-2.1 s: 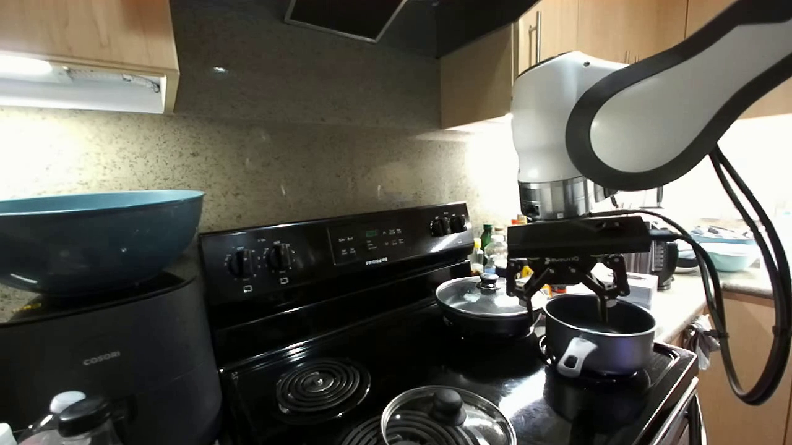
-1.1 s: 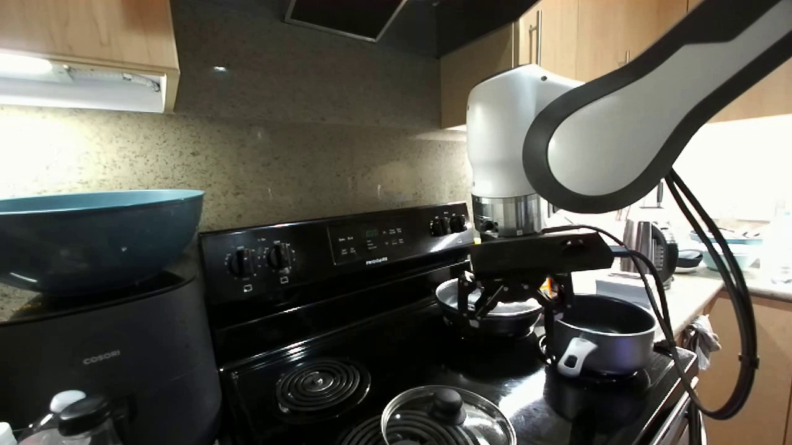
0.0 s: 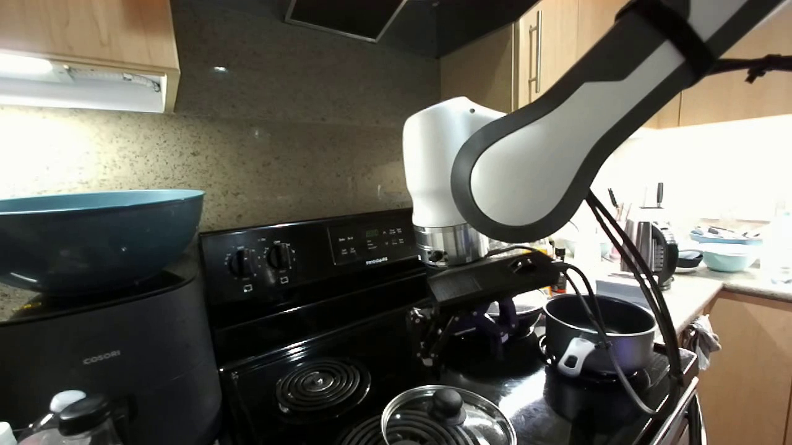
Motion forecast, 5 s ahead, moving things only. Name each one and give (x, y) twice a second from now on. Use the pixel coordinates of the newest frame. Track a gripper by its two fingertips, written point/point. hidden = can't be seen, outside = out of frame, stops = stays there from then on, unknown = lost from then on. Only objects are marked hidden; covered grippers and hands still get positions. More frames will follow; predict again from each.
glass lid with black knob: (448, 425) (448, 425) (448, 425) (448, 425) (448, 425) (447, 425) (444, 425) (442, 425) (439, 426) (436, 427) (434, 417)
gripper: (495, 357)/(439, 375) (491, 363)/(436, 382) (474, 387)/(436, 401) (466, 391)/(421, 407) (466, 393)/(411, 407) (456, 402)/(420, 409) (453, 403)/(425, 408) (465, 396)/(411, 405) (460, 402)/(409, 411) (450, 409)/(421, 414) (449, 400)/(420, 405)

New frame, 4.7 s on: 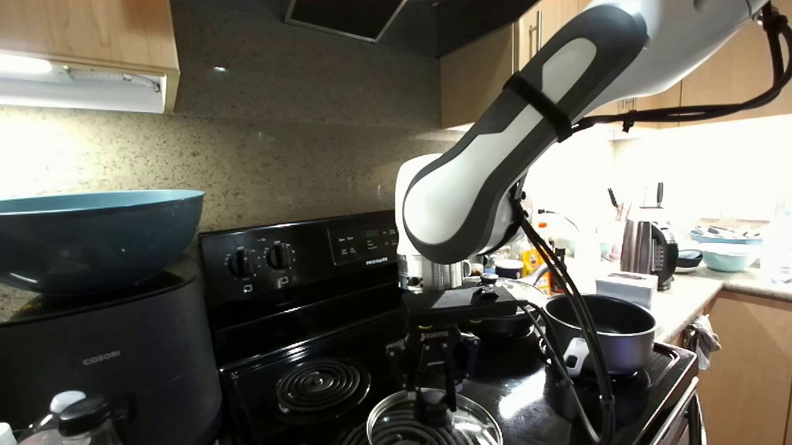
glass lid with black knob: (434, 428) (433, 408) (432, 389) (432, 349) (442, 310) (466, 293) (494, 285) (521, 276) (525, 274) (530, 281) (526, 289)
gripper: (450, 409)/(421, 414) (446, 371)/(418, 375) (451, 356)/(422, 360) (441, 334)/(413, 336) (465, 281)/(439, 280) (469, 280)/(443, 279) (489, 273)/(464, 272) (536, 264)/(510, 260) (539, 263)/(513, 259) (544, 270)/(519, 265) (537, 282)/(515, 273)

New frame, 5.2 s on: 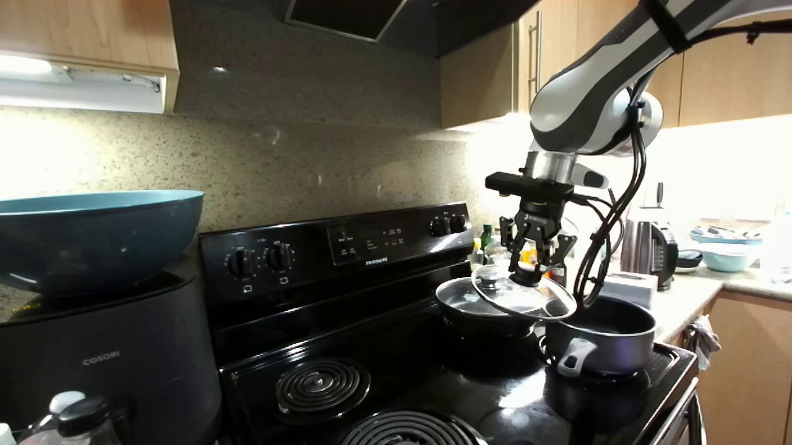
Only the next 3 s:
glass lid with black knob: (523, 292) (543, 297) (573, 300) (591, 306) (596, 309) stops
gripper: (535, 282)/(514, 273) (552, 288)/(530, 280) (588, 288)/(565, 281) (598, 296)/(575, 289) (609, 298)/(587, 291) (614, 301)/(577, 289) (611, 292)/(568, 278)

